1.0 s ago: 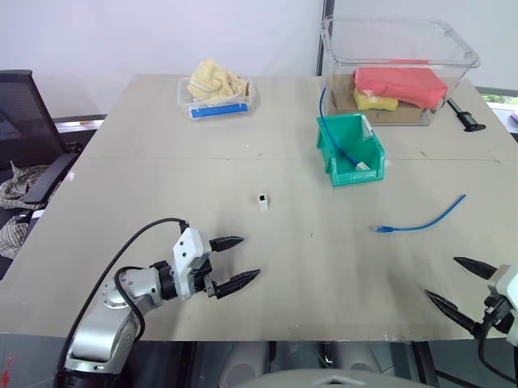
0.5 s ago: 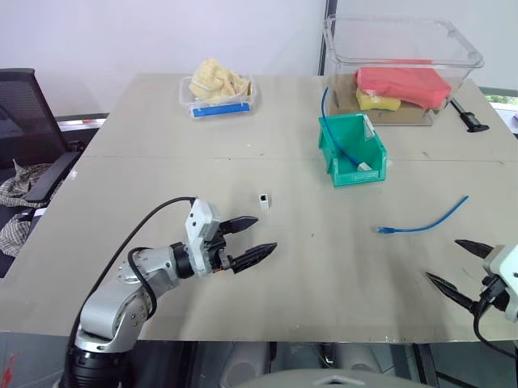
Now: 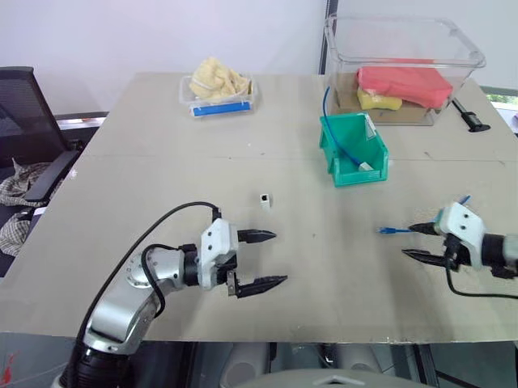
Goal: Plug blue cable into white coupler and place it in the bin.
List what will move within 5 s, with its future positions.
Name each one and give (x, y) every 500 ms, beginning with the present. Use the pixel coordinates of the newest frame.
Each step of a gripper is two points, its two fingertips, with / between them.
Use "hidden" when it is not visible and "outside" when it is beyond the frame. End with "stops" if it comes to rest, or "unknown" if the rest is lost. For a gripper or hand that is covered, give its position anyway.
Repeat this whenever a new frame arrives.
blue ethernet cable: (425, 224) (425, 224) (394, 230) (372, 232) (372, 232) (372, 232) (380, 216) (384, 205) (389, 204) (389, 206) (398, 203)
left gripper: (277, 235)/(288, 277) (287, 253)/(299, 303) (273, 224)/(286, 264) (280, 229)/(291, 267) (301, 221)/(308, 256) (321, 233)/(324, 246) (331, 225)/(333, 232) (340, 218)/(342, 221) (341, 219)/(342, 222) (336, 219)/(338, 223) (330, 210)/(333, 223)
right gripper: (408, 228)/(401, 251) (387, 218)/(384, 234) (355, 233)/(353, 240) (335, 227)/(333, 264) (391, 259)/(373, 297) (411, 268)/(387, 304) (396, 242)/(369, 264) (376, 219)/(351, 228) (356, 210)/(345, 218) (353, 211)/(344, 218) (350, 213)/(346, 217)

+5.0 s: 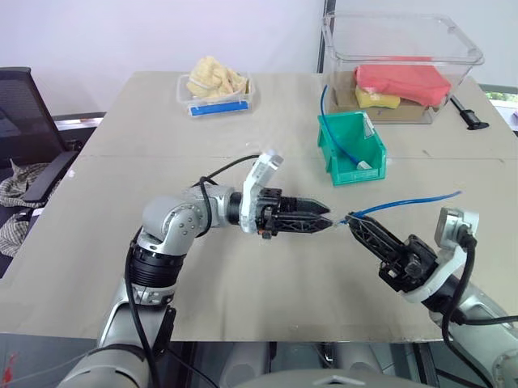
blue ethernet cable: (398, 203) (402, 196) (404, 202) (405, 205) (401, 178) (384, 176) (367, 175) (354, 169) (345, 171) (330, 144) (340, 63)
white coupler: hidden (264, 201) (264, 201) (265, 204) (318, 228) (322, 229) (326, 231) (326, 231) (325, 231) (329, 208) (358, 131)
left gripper: (330, 210)/(333, 223) (253, 184)/(264, 212) (262, 188)/(274, 212) (265, 201)/(274, 211) (319, 224)/(325, 238) (322, 226)/(329, 239) (326, 228)/(333, 241) (325, 229)/(333, 242) (324, 229)/(330, 241) (329, 207)/(337, 216) (362, 130)/(369, 135)
right gripper: (350, 213)/(346, 217) (353, 206)/(347, 211) (353, 212)/(348, 217) (354, 215)/(348, 220) (341, 209)/(337, 217) (336, 215)/(332, 223) (330, 221)/(328, 228) (326, 222)/(325, 230) (324, 221)/(322, 230) (373, 205)/(352, 235) (424, 205)/(385, 229)

